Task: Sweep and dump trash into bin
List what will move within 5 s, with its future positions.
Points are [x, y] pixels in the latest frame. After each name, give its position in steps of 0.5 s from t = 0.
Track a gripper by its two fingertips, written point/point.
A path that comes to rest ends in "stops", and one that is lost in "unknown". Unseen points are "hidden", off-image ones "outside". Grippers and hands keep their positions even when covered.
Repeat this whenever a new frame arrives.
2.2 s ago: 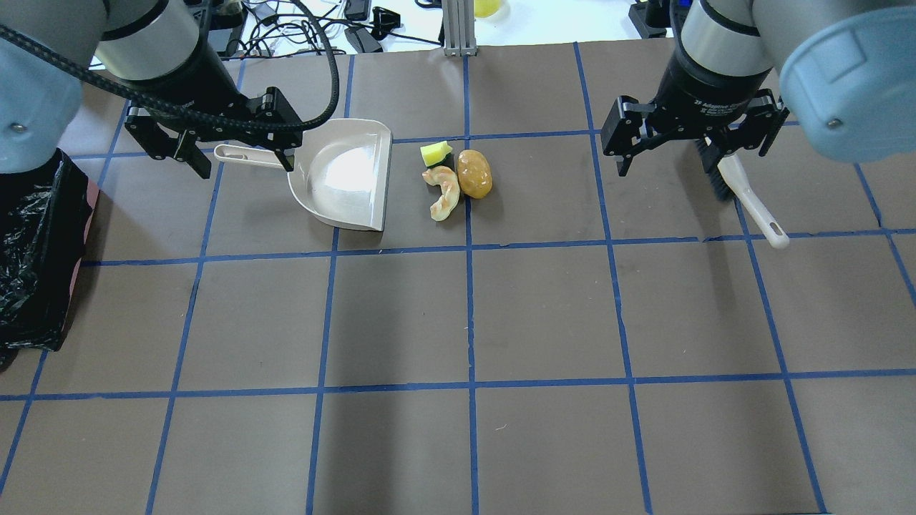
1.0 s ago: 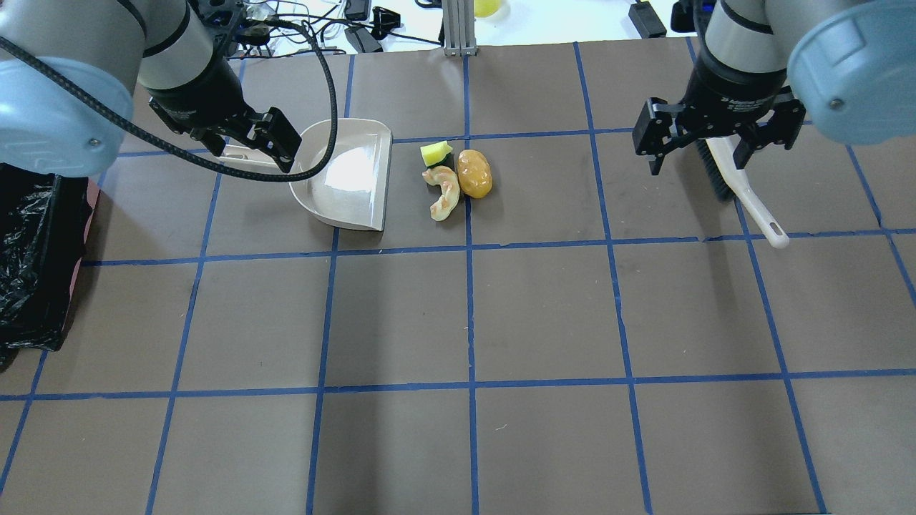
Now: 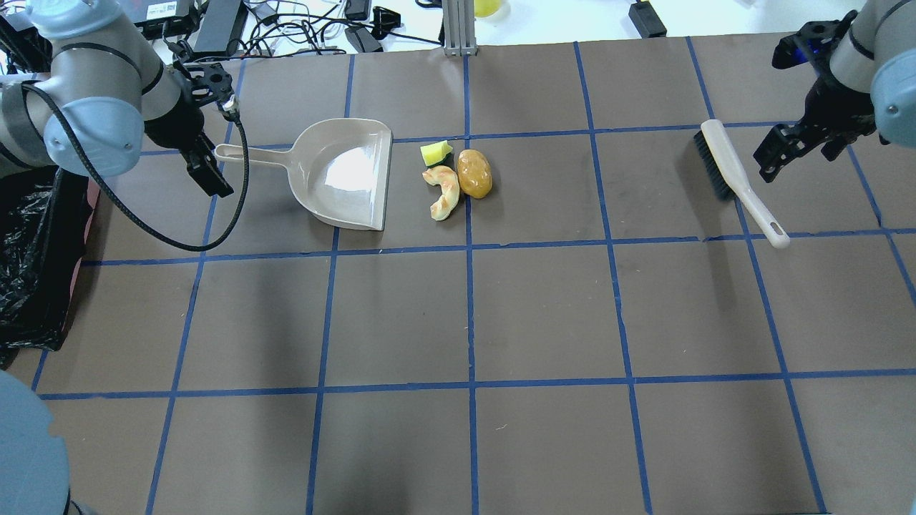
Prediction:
white hand brush with black bristles: [734, 177] [734, 177] [734, 177] [734, 177] [734, 177] [731, 179] [725, 180] [707, 169] [658, 169] [588, 186] [522, 199]
robot's left gripper: [212, 154]/[229, 194] [222, 135]/[230, 177] [238, 126]/[234, 166] [247, 140]/[241, 178] [249, 145]/[243, 178] [251, 156]/[248, 170] stops
robot's right gripper: [766, 178]/[824, 159] [754, 202]/[805, 184] [747, 219]/[796, 205] [744, 226]/[789, 215] [744, 231]/[782, 222] [750, 239]/[771, 234] [753, 242]/[767, 238] [727, 225]/[742, 222] [666, 216]/[681, 213] [579, 230]/[595, 229] [512, 253]/[528, 254]

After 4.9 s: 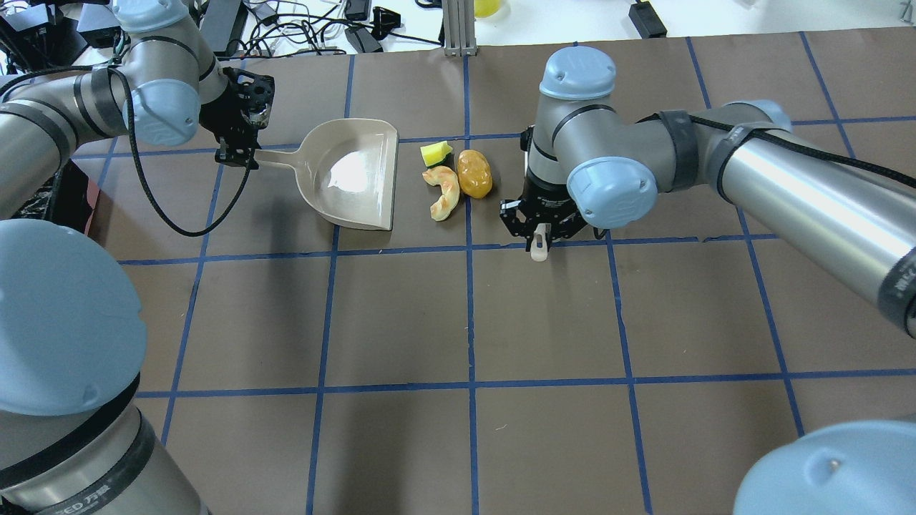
beige dustpan: [339, 170] [339, 170] [339, 170] [339, 170] [339, 170] [339, 170] [336, 164] [328, 150] [290, 138] [214, 148] [124, 167]
white hand brush with black bristles: [538, 197] [483, 204] [423, 202] [362, 199] [359, 200] [359, 201] [416, 191] [542, 167] [629, 155] [674, 152] [702, 152]
yellow sponge piece: [437, 153] [435, 154] hidden hidden hidden hidden hidden [356, 112] [321, 101] hidden hidden
brown potato: [475, 173] [464, 173] hidden hidden hidden hidden hidden [323, 132] [286, 122] hidden hidden
croissant: [444, 192] [436, 193] [389, 194] [336, 195] [332, 192] [331, 190] [329, 184] [327, 174] [289, 164] hidden hidden
robot's left gripper: [258, 155]/[255, 170] [258, 155]/[255, 169] [258, 155]/[255, 169] [258, 155]/[255, 169] [258, 154]/[256, 168] [259, 154]/[257, 169] [258, 154]/[256, 168] [250, 146]/[249, 161] [192, 134]/[190, 150] [52, 134]/[46, 151] outside
robot's right gripper: [529, 248]/[545, 249] [478, 261]/[493, 263] [422, 259]/[437, 262] [348, 259]/[363, 263] [318, 263]/[333, 267] [344, 269]/[359, 273] [391, 251]/[407, 255] [525, 223]/[543, 224] [641, 214]/[658, 214] [734, 207]/[751, 206] [764, 208]/[781, 206]

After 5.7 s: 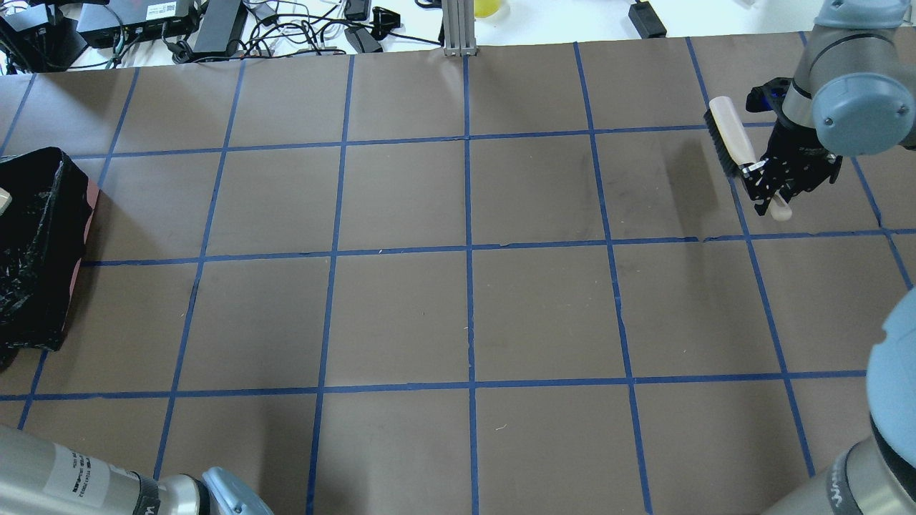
beige dustpan: [0, 193] hidden hidden hidden [0, 187] [86, 142] [220, 126] [303, 148] [323, 158] [327, 165] [327, 169]
white hand brush with black bristles: [741, 152] [735, 160] [731, 164] [727, 166] [726, 174] [726, 180] stops
brown potato: hidden [7, 232] [19, 221] [38, 204] stops
robot's left gripper: outside outside outside outside outside outside [143, 106]/[138, 122] [224, 132]/[219, 145] [238, 138]/[234, 152] [243, 147]/[239, 160] [244, 150]/[240, 164]
robot's right gripper: [758, 216]/[774, 214] [750, 222]/[766, 221] [742, 222]/[758, 221] [740, 227]/[756, 226] [739, 234]/[755, 233] [729, 226]/[775, 224] [731, 195]/[792, 195] [668, 156]/[739, 157] [601, 163]/[671, 162] [581, 171]/[651, 168] [591, 170]/[662, 167]

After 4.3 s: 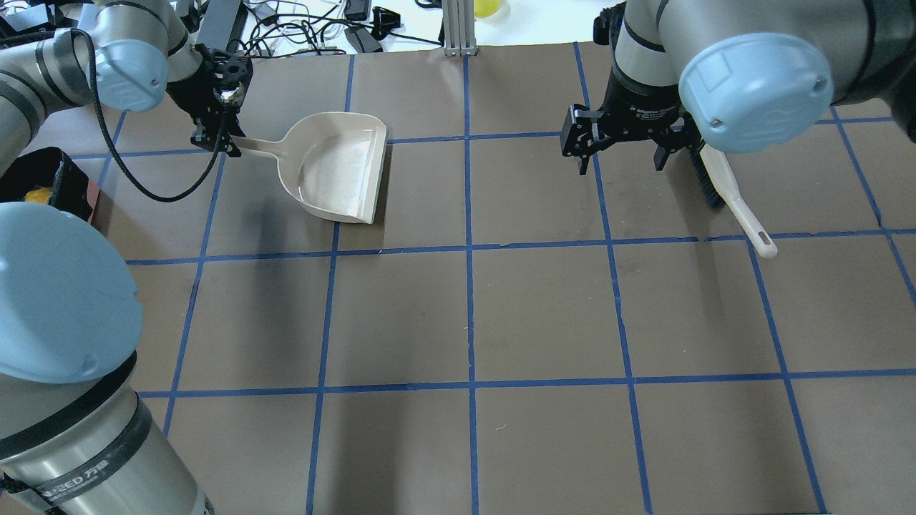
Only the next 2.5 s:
robot's left gripper: [242, 144]/[238, 157] [244, 149]/[240, 163] [242, 150]/[238, 164] [235, 139]/[231, 155] [249, 125]/[251, 144] [219, 131]/[241, 159]
robot's right gripper: [585, 169]/[654, 166] [585, 170]/[655, 167] [597, 178]/[670, 173] [602, 197]/[674, 188] [610, 201]/[681, 192] [622, 204]/[694, 196]

